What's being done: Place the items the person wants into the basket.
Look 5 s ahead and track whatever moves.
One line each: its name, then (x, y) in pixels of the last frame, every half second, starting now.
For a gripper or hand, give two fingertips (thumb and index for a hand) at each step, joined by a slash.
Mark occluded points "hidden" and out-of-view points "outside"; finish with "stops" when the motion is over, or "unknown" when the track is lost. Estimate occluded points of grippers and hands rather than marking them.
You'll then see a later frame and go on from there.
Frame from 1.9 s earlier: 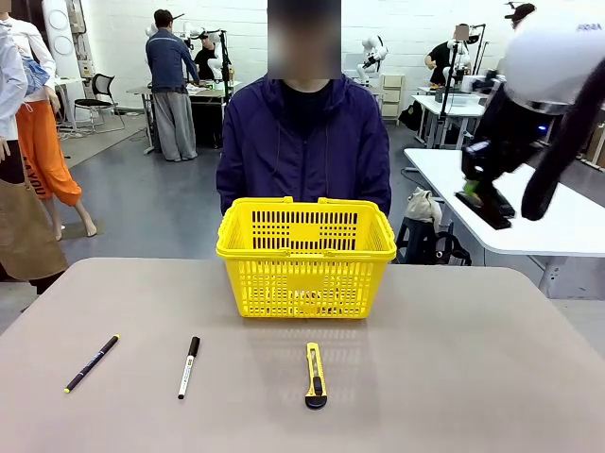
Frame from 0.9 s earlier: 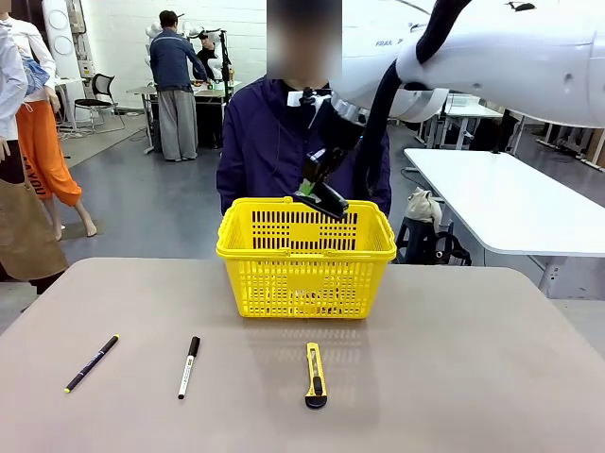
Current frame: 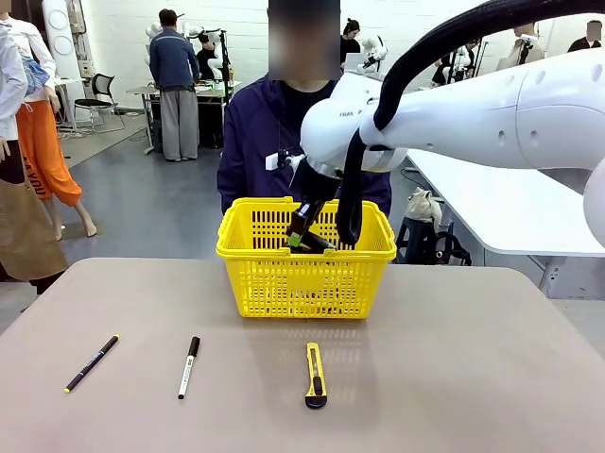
black stapler: (310, 246) (308, 264) (302, 273) (299, 278) stops
robot's right gripper: (299, 238)/(293, 243) (297, 255)/(292, 261) (301, 246)/(287, 261) (302, 245)/(287, 261) (321, 207)/(304, 223) (443, 165)/(419, 187) (527, 220)/(493, 241) (544, 240)/(504, 255) (540, 236)/(501, 253) stops

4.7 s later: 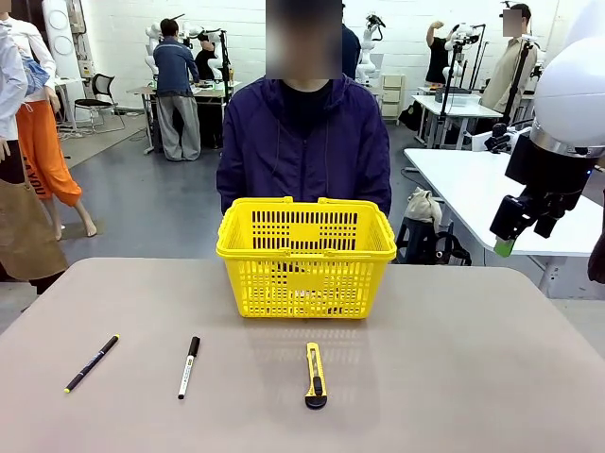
person's pointing hand: outside outside outside outside outside outside outside (197, 243)/(188, 252) (186, 269)/(177, 290) (191, 281)/(183, 310) (192, 281)/(184, 309)
robot's right gripper: (540, 236)/(501, 253) (546, 232)/(512, 247) outside outside outside outside stops

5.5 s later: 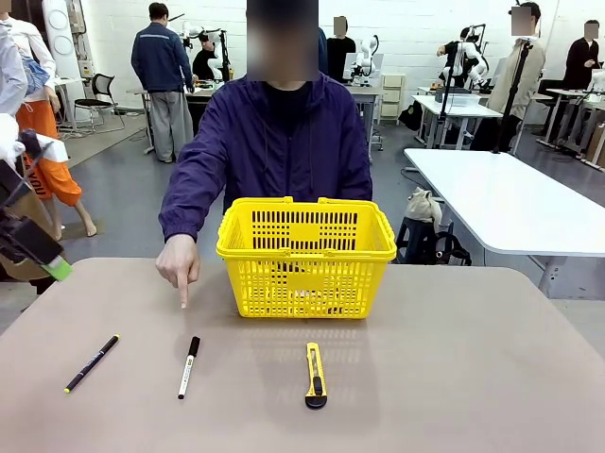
person's pointing hand: (192, 280)/(184, 308) (196, 277)/(188, 303) (200, 274)/(191, 300) (201, 271)/(192, 297) (202, 270)/(193, 296) (202, 270)/(193, 296) (202, 270)/(193, 296) (202, 270)/(193, 297) (202, 272)/(192, 298) (210, 261)/(200, 277) (218, 250)/(208, 256)
robot's left gripper: (62, 274)/(26, 260) (74, 273)/(35, 258) (74, 273)/(35, 258) (119, 303)/(79, 284) (182, 353)/(136, 335) (195, 359)/(149, 347) (196, 367)/(152, 358) (201, 370)/(159, 359) (201, 369)/(158, 358) (205, 363)/(159, 358) (203, 368)/(165, 367)

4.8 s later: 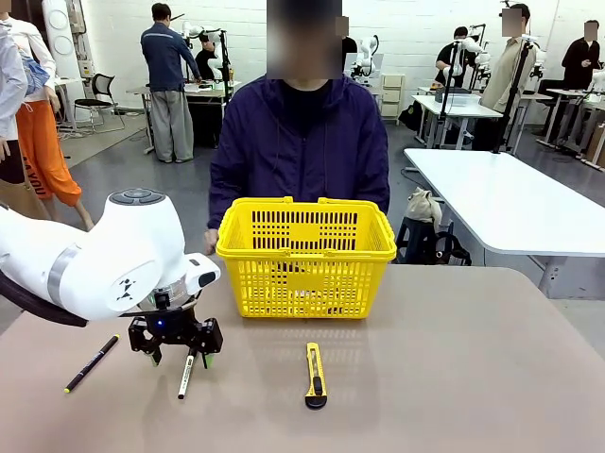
white marker with black cap: (189, 367) (189, 367) (189, 367) (187, 368) (188, 355) (183, 284) (231, 214) (263, 215) (271, 211) (277, 220) (288, 227)
robot's left gripper: (207, 364)/(161, 362) (195, 369)/(181, 369) (193, 365)/(188, 365) (193, 364)/(187, 364) (194, 353)/(188, 353) (182, 279)/(175, 279) (234, 212)/(228, 212) (269, 213)/(264, 212) (273, 209)/(268, 208) (276, 213)/(271, 212) (298, 228)/(295, 226)

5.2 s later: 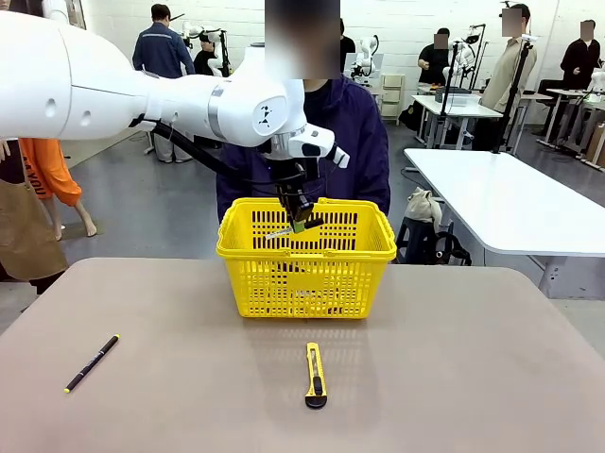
white marker with black cap: (294, 229) (291, 242) (287, 255) (292, 295) stops
robot's left gripper: (299, 230)/(297, 227) (293, 246)/(291, 243) (291, 257)/(289, 254) (297, 259)/(285, 244) (297, 259)/(285, 243) (297, 251)/(282, 232) (264, 200)/(243, 182) (206, 199)/(178, 180) (197, 211)/(169, 193) stops

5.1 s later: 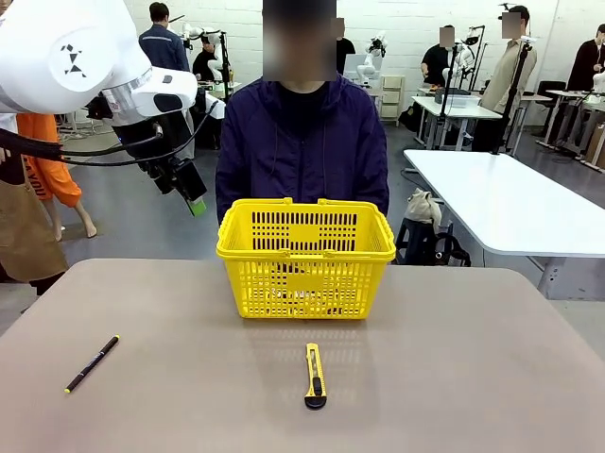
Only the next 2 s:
robot's left gripper: (199, 210)/(171, 191) (126, 185)/(120, 173) outside/(1, 173) outside outside

